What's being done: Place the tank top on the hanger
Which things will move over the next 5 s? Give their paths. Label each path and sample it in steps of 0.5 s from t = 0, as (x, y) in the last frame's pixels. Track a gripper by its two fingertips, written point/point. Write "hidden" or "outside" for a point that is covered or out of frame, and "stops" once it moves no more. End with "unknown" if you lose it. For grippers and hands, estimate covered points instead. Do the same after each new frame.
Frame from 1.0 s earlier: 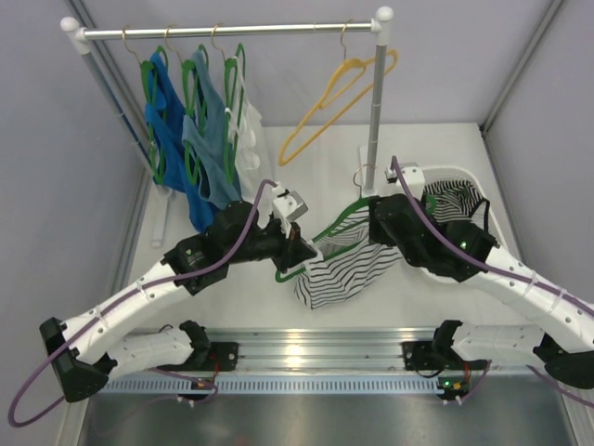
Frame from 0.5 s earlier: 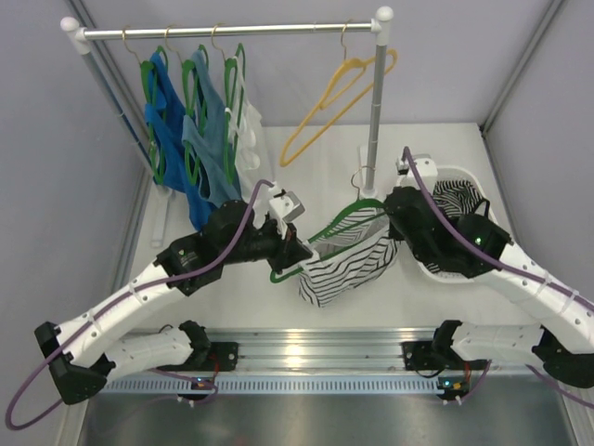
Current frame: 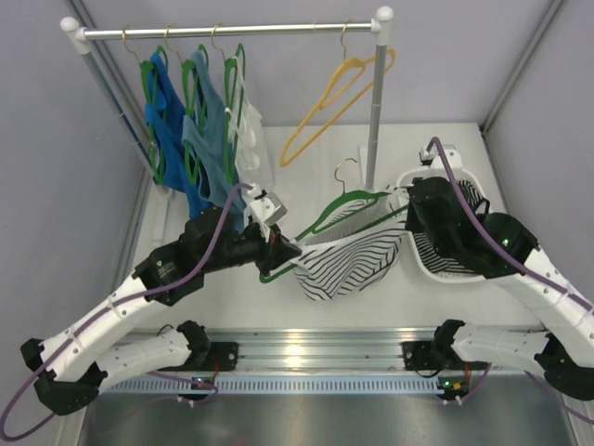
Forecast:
green hanger: (332, 227) (318, 231) (296, 244) (277, 234) (282, 225) (293, 218) (280, 159) (264, 108) (267, 102) (272, 108) (275, 108)
black-and-white striped tank top: (349, 250) (341, 257) (328, 263) (320, 261) (320, 257) (321, 253) (307, 211) (279, 169) (275, 163) (278, 166) (280, 169)
yellow hanger: (338, 100) (338, 100) (338, 100) (338, 100) (338, 101) (340, 101) (344, 103) (346, 101) (355, 99) (341, 102) (347, 105)
robot's left gripper: (299, 248)/(300, 249) (290, 253)/(291, 254) (266, 272)/(267, 272) (247, 264)/(249, 265) (262, 254)/(263, 254) (270, 247)/(271, 248) (265, 191)/(266, 191) (248, 146)/(249, 146) (251, 131)/(252, 131) (248, 140)/(261, 141) (258, 165)/(272, 170)
robot's right gripper: (410, 204)/(413, 204) (382, 197)/(409, 192) (360, 186)/(385, 180) (362, 183)/(388, 177) (376, 187)/(401, 181) (382, 189)/(408, 184) (384, 188)/(410, 183) (385, 188)/(411, 182) (384, 188)/(410, 182) (381, 189)/(410, 183) (373, 201)/(410, 192)

